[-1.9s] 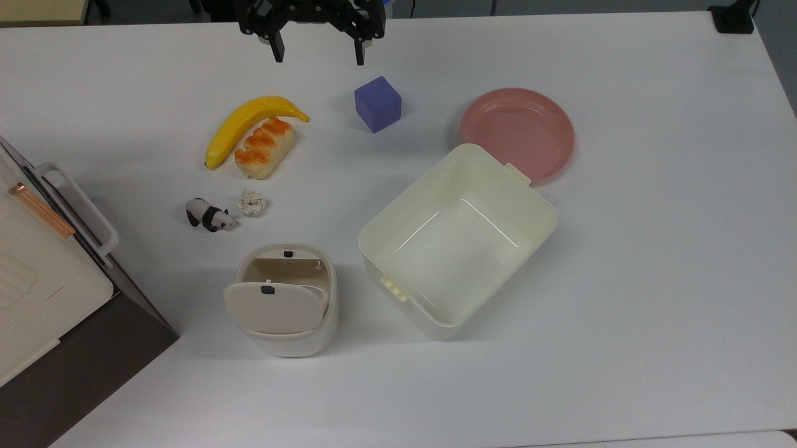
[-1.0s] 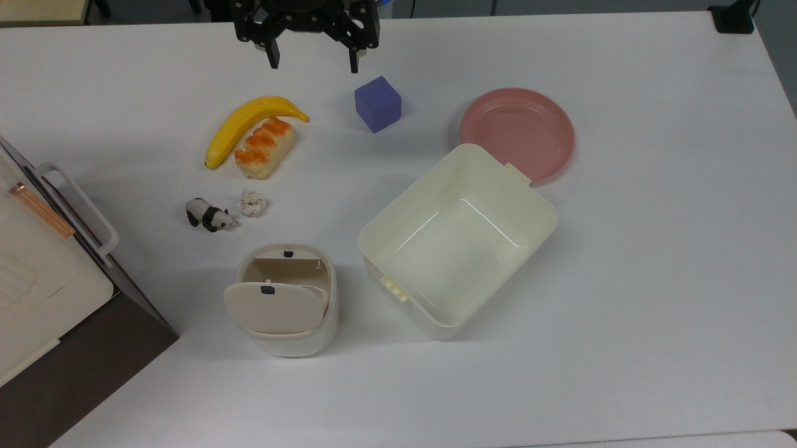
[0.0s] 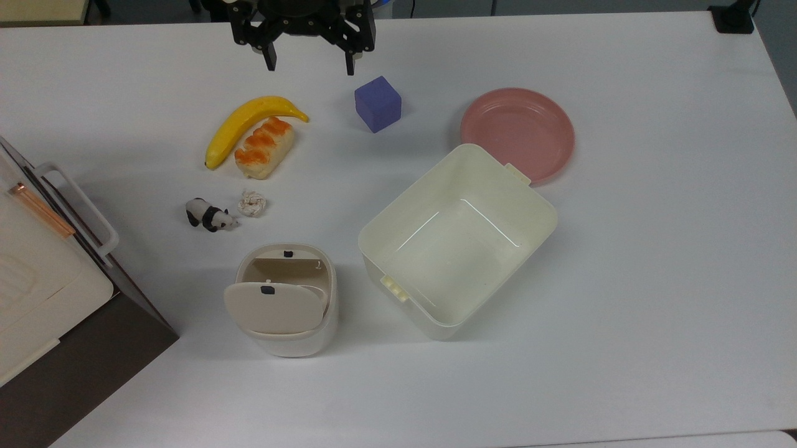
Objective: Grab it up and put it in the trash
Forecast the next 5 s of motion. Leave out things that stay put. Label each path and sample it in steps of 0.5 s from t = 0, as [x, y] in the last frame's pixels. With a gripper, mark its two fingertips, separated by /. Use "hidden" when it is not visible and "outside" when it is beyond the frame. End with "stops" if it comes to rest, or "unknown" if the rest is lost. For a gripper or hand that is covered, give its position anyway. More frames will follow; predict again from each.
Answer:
gripper: [275, 64]/[347, 67] [268, 75]/[338, 79] [267, 73]/[338, 78] [267, 73]/[338, 78] [265, 71]/[337, 75] [220, 105]/[285, 113] [199, 156]/[256, 165] [212, 175]/[267, 185] [239, 188]/[292, 195] [232, 190]/[282, 198] [225, 190]/[273, 199]

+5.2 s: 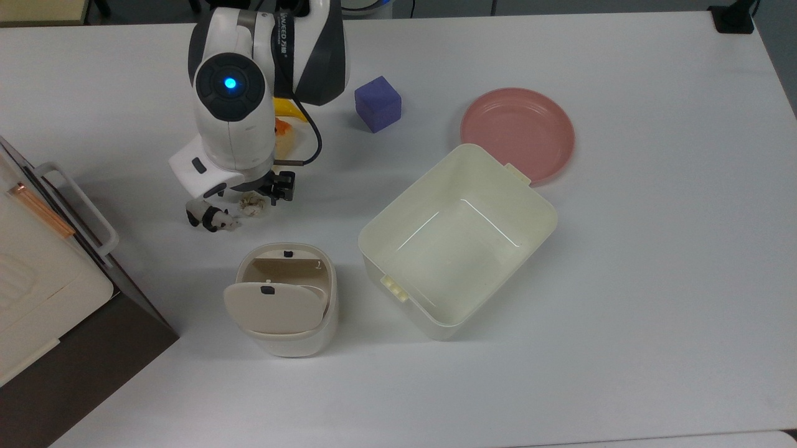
crumpled white paper ball: [253, 203] [251, 205] [243, 209] [241, 213] [271, 185] [272, 212] [281, 264] hidden hidden hidden hidden
gripper: [223, 191]/[271, 200] [230, 195]/[266, 201] [237, 198]/[253, 200] [238, 204]/[252, 206] [269, 173]/[284, 175] [263, 197]/[279, 199] [281, 252]/[297, 254] [270, 280]/[299, 286] [243, 254]/[310, 268] [256, 191]/[318, 206] [256, 87]/[328, 103]

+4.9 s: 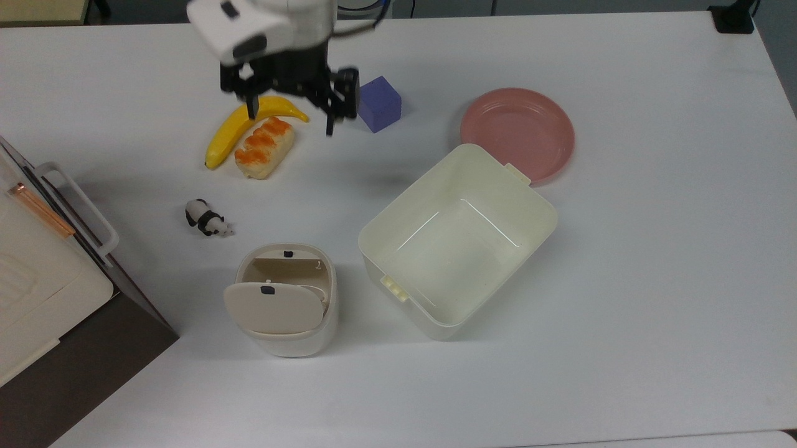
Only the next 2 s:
gripper: [256, 112]/[326, 127] [253, 38]/[329, 54] [270, 31]/[346, 42] [278, 38]/[352, 48] [275, 40]/[348, 51]

